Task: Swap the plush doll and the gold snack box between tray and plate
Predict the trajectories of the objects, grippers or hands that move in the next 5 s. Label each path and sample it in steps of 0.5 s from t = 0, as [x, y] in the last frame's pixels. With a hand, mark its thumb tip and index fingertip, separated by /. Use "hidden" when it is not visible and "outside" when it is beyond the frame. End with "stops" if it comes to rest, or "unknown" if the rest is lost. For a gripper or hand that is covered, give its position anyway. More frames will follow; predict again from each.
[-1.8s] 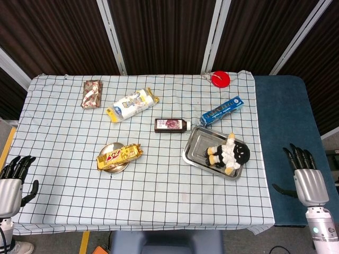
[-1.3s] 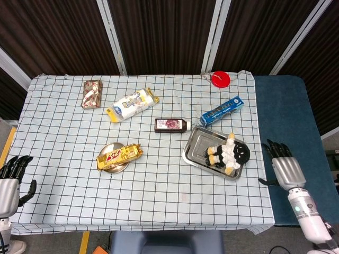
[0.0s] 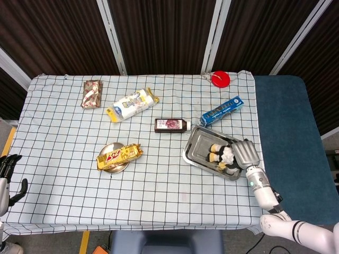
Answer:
black and white plush doll: [228, 156] [208, 149] [180, 142] [163, 140] [157, 141] stops
left robot hand: [25, 179]/[21, 156] [24, 179]/[20, 156] [23, 178]/[19, 155] [23, 178]/[20, 156] [25, 180]/[23, 157] [39, 179]/[37, 155] [67, 174]/[67, 147] [103, 167]/[107, 142] [119, 167]/[123, 143] [121, 166]/[124, 144] [124, 166]/[126, 149]
right robot hand: [227, 166]/[229, 142] [207, 159]/[208, 135] [180, 152]/[179, 128] [166, 151]/[162, 123] [177, 155]/[171, 121] [238, 166]/[241, 130] [278, 177]/[289, 141] [276, 182]/[287, 145] stops

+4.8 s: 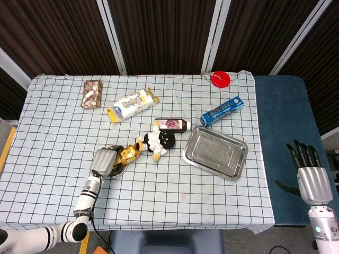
black and white plush doll: [157, 141] [156, 141] [156, 141] [156, 141] [156, 141] [156, 141] [156, 141] [156, 140] [153, 141] [149, 138] [122, 146]
gold snack pack: [120, 158] [128, 161] [149, 178] [157, 183] [159, 185] stops
left robot hand: [121, 164]/[123, 148] [127, 169]/[130, 151] [147, 186]/[152, 168] [153, 191]/[162, 168] [146, 179]/[155, 154] [145, 162]/[153, 138] [158, 159]/[166, 135] [160, 156]/[166, 133] [157, 152]/[161, 132] [152, 148]/[156, 129] [125, 158]/[128, 137]
right robot hand: [275, 181]/[287, 144] [276, 182]/[290, 145] [285, 187]/[301, 149] [286, 186]/[304, 148] [285, 187]/[302, 149] [281, 189]/[295, 151] [279, 190]/[291, 152] [279, 190]/[290, 152] [278, 191]/[290, 152] [277, 191]/[289, 152] [276, 191]/[287, 153]

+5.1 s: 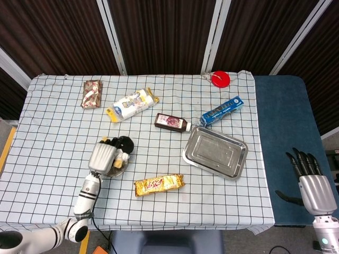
black and white plush doll: [115, 149] [112, 156] [116, 154] [117, 158] stops
gold snack pack: [159, 185] [159, 185] [159, 185] [159, 185] [159, 185] [159, 185] [159, 185] [162, 178] [191, 164] [214, 158] [223, 158]
left robot hand: [118, 161]/[121, 140] [113, 168]/[117, 147] [114, 167]/[117, 141] [79, 168]/[81, 143] [47, 186]/[47, 160] [42, 185]/[40, 158] [39, 184]/[37, 158] [39, 184]/[38, 159] stops
right robot hand: [276, 192]/[287, 153] [276, 190]/[288, 152] [276, 190]/[287, 152] [272, 191]/[280, 153] [232, 190]/[226, 153] [186, 196]/[169, 164] [169, 198]/[157, 172] [167, 187]/[162, 166] [198, 174]/[195, 152] [225, 169]/[225, 142] [240, 169]/[241, 135]

